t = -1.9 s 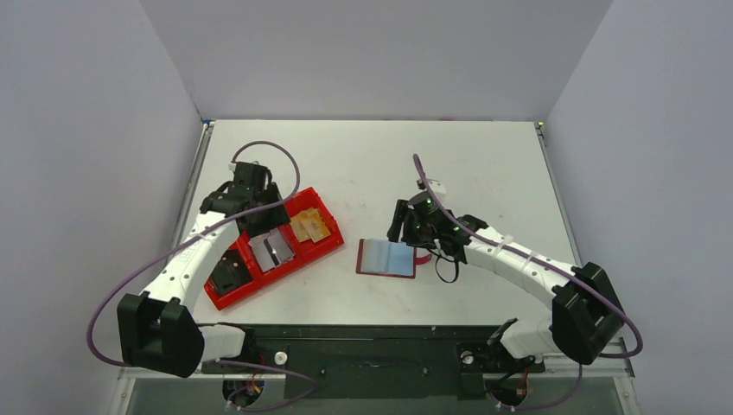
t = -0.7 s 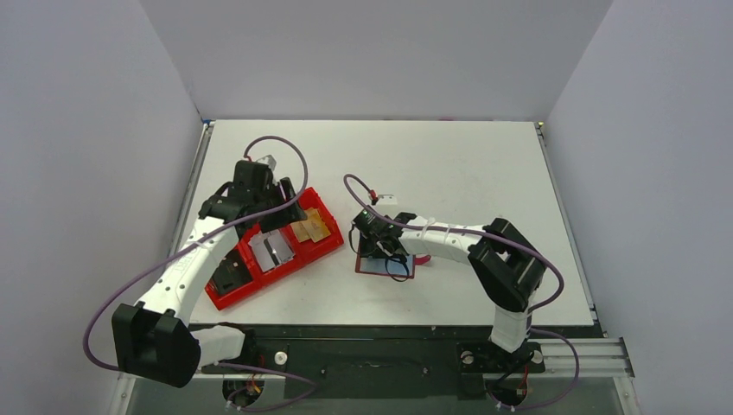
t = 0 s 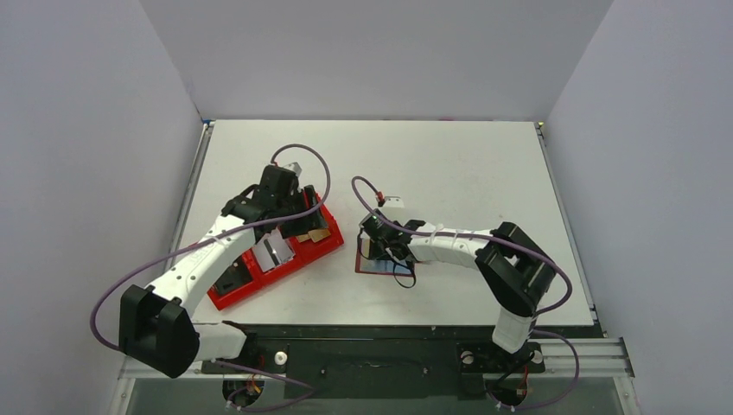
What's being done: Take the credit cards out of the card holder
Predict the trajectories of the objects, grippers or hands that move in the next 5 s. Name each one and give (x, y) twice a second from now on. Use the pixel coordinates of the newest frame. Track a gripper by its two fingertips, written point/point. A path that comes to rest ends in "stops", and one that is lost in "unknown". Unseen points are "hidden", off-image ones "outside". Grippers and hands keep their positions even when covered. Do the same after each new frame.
robot's left gripper: (310, 230)/(326, 225) (330, 238)/(346, 234) (360, 254)/(370, 252) (371, 256)/(377, 254) (374, 257)/(380, 256) (378, 254)/(385, 253) (384, 254)/(391, 252) (393, 257)/(401, 256) (402, 254)/(410, 253) (406, 251)/(415, 250) (389, 240)/(399, 239)
robot's right gripper: (376, 252)/(382, 252) (383, 252)/(383, 252) (382, 253)/(382, 253) (382, 252)/(382, 252) (380, 249)/(388, 251) (388, 246)/(401, 250) (400, 237)/(414, 242) (424, 254)/(430, 257) (420, 252)/(422, 253) (415, 243)/(416, 243) (421, 244)/(426, 246)

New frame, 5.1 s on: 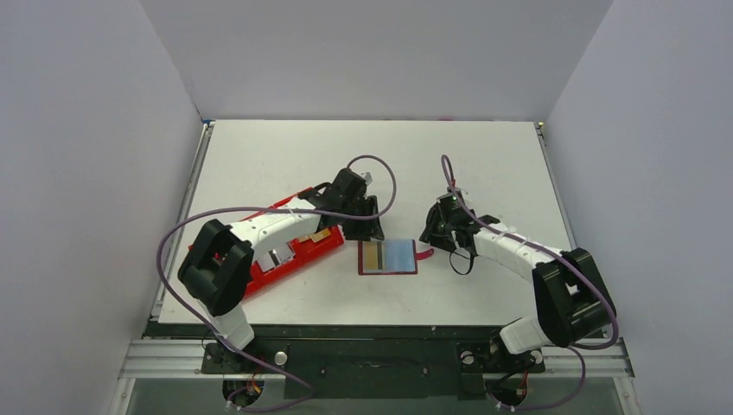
robot's left gripper: (372, 239)/(383, 237) (354, 248)/(361, 247) (355, 252)/(360, 251) (361, 257)/(364, 257) (365, 256)/(365, 256) (368, 256)/(368, 256) stops
robot's right gripper: (422, 239)/(429, 242) (385, 244)/(388, 245) (380, 254)/(383, 255) (378, 253)/(383, 254) (379, 252)/(384, 254) (385, 251)/(386, 252) (387, 251)/(388, 251) (388, 251)/(388, 251) stops

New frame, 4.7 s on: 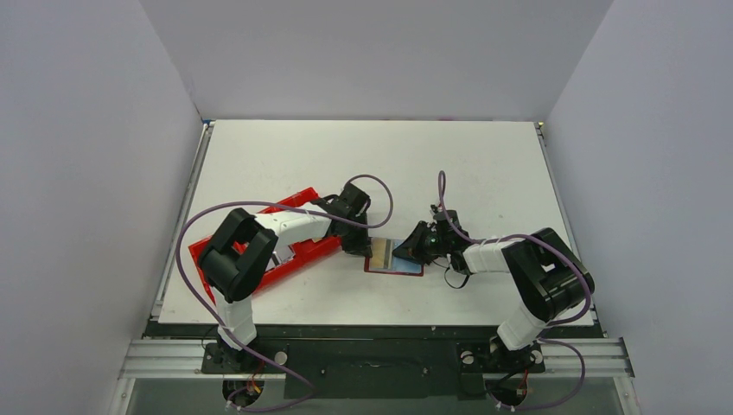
robot's right gripper: (394, 252)/(394, 253) (391, 254)/(391, 255) (389, 254)/(390, 255) (387, 252)/(387, 253) (387, 253)/(388, 253) (386, 253)/(388, 256) (384, 252)/(388, 258) (384, 251)/(388, 257) (384, 250)/(388, 256) (378, 250)/(383, 256) (376, 249)/(380, 255)

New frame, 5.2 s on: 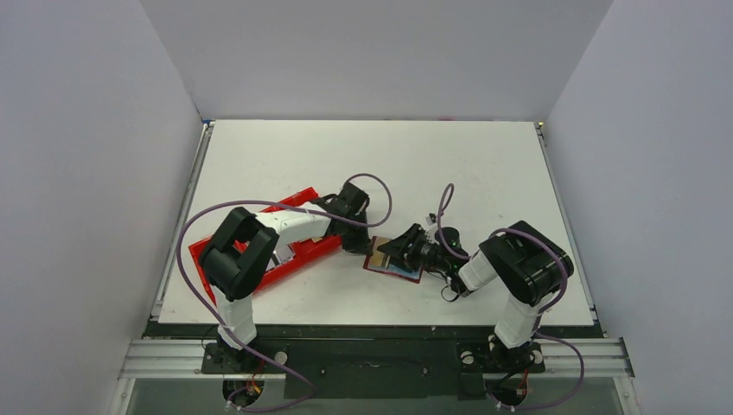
gold credit card with black stripe: (381, 253) (383, 253) (383, 252) (384, 252) (385, 252) (386, 252) (389, 252) (393, 253) (399, 254) (407, 254) (407, 245)
robot's right gripper: (380, 248)/(383, 254) (383, 247)/(386, 254) (386, 247)/(389, 254) (391, 251)/(392, 254) (392, 253)/(393, 254) (394, 255)/(394, 255) (397, 255)/(397, 255) (403, 257)/(403, 257) (408, 258)/(408, 258) (414, 254)/(414, 254) (415, 248)/(415, 248)

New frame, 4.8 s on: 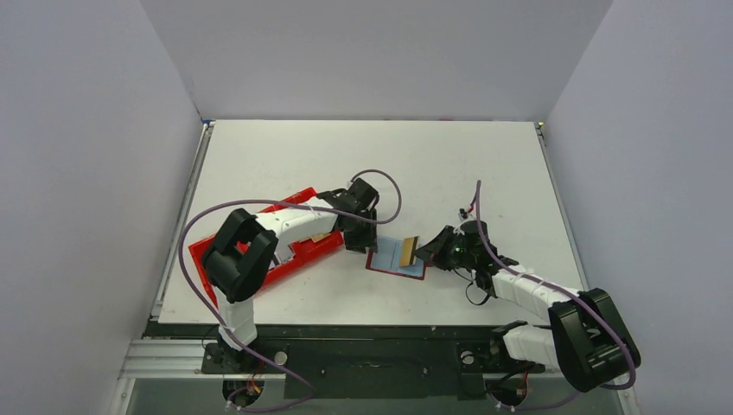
gold credit card with black stripe: (409, 251) (402, 233) (391, 212) (382, 213) (380, 214) (342, 214) (314, 217) (310, 224) stops
robot's left gripper: (368, 251)/(376, 250) (368, 228)/(381, 226) (370, 223)/(380, 219) (378, 224)/(382, 221) (378, 221)/(378, 221) (361, 222)/(361, 222) (310, 223)/(310, 223) (310, 228)/(311, 227) (302, 228)/(313, 222) (299, 222)/(313, 215) (313, 222)/(327, 217)
robot's right gripper: (415, 252)/(415, 252) (410, 234)/(410, 234) (399, 216)/(399, 216) (390, 217)/(390, 217) (387, 220)/(389, 222) (394, 216)/(407, 224) (401, 225)/(416, 232) (402, 225)/(417, 232) (402, 226)/(417, 233) (402, 231)/(418, 238) (392, 242)/(411, 248)

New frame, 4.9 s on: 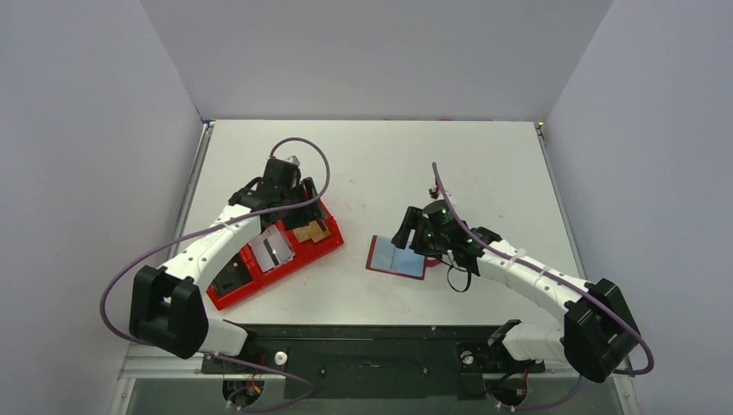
red card holder with blue sleeves: (396, 257) (396, 257) (396, 257) (396, 257) (395, 257) (391, 253) (389, 257) (389, 265) (389, 268) (389, 268) (383, 269)
black credit card: hidden hidden hidden hidden hidden (374, 250) (374, 256) (373, 265) (374, 267) (374, 266) (367, 269)
robot's left gripper: (311, 222)/(326, 217) (316, 222)/(331, 217) (316, 221)/(331, 216) (316, 221)/(331, 216) (316, 221)/(331, 216) (316, 221)/(331, 217) (329, 233)/(345, 229) (353, 256)/(362, 255) (365, 258)/(365, 258) (367, 254)/(367, 254) (367, 245)/(367, 245)
robot's right gripper: (393, 241)/(412, 247) (378, 251)/(399, 255) (374, 255)/(394, 257) (377, 257)/(394, 258) (377, 255)/(393, 257) (378, 252)/(386, 253) (383, 256)/(383, 256) (383, 269)/(383, 269) stops

